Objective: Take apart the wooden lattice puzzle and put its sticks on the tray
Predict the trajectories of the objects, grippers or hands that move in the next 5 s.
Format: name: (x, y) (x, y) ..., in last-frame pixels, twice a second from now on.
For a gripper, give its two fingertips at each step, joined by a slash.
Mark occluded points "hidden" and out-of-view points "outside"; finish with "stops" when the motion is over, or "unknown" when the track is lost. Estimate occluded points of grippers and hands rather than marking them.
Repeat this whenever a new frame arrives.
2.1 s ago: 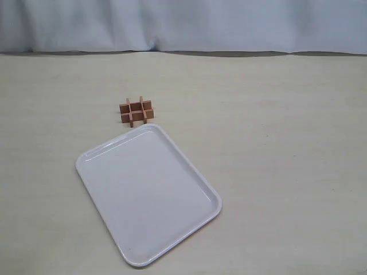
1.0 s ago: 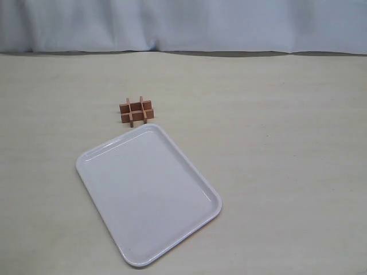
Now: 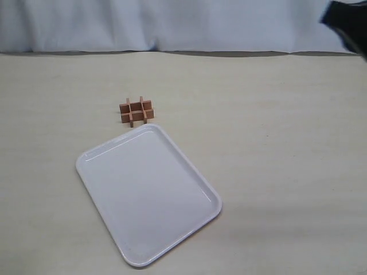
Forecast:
notched wooden stick: (143, 110) (143, 110) (143, 110) hidden hidden hidden hidden hidden hidden hidden (110, 198)
robot's right gripper: (317, 15)/(319, 15) (154, 98)/(156, 97) (133, 116)/(146, 110) (139, 115)/(153, 110) (137, 120)/(150, 116) (138, 117)/(150, 113) (144, 120)/(147, 119) (143, 106)/(145, 105) (155, 126)/(158, 124) (130, 186)/(133, 185) (115, 188)/(131, 178)

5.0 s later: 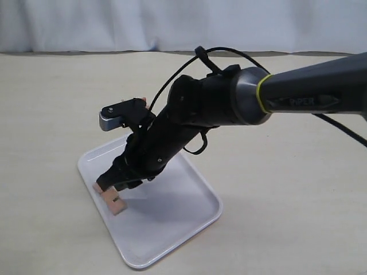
notched wooden stick: (110, 198) (117, 195) stops
notched wooden stick: (128, 113) (128, 113) hidden hidden hidden hidden hidden (118, 128) (120, 162) (122, 172) (122, 172)
robot's right gripper: (115, 188)/(131, 178) (98, 111)/(117, 102) (120, 122)/(137, 113) (128, 122)/(142, 115) (127, 125)/(138, 119) (133, 118)/(136, 117) (131, 104)/(134, 102) (130, 146)/(133, 145) (121, 175)/(126, 173) (97, 132)/(117, 119) (112, 112)/(149, 99)

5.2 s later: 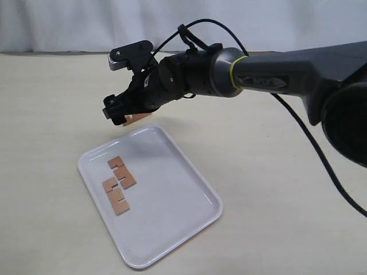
notched wooden stick: (136, 116) (136, 116) hidden hidden hidden hidden (148, 163) (149, 174) (150, 179) stops
robot's right gripper: (111, 114)/(149, 98) (112, 118)/(148, 99) (115, 128)/(149, 107) (118, 124)/(145, 108) (120, 125)/(146, 109) (103, 121)/(131, 98) (133, 158)/(159, 131) (124, 173)/(162, 141) (90, 118)/(135, 100) (76, 110)/(123, 100) (91, 104)/(136, 96)

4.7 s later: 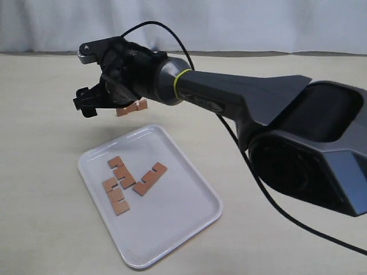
notched wooden stick: (132, 108) hidden hidden hidden hidden hidden hidden (132, 146) (143, 154) (146, 156) (148, 158)
robot's right gripper: (92, 106)/(137, 93) (96, 104)/(140, 95) (108, 111)/(150, 104) (110, 107)/(151, 101) (115, 107)/(146, 102) (109, 107)/(140, 98) (103, 124)/(133, 101) (108, 158)/(139, 132) (118, 170)/(153, 137) (153, 127)/(156, 125) (262, 109)/(264, 109)

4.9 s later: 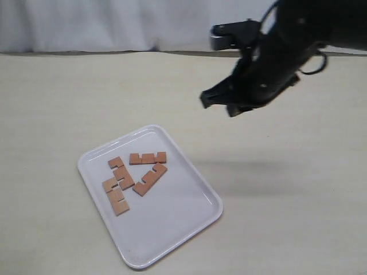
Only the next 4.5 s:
robot's right gripper: (229, 113)/(232, 112) (350, 87)/(352, 87) outside outside outside outside outside outside stops

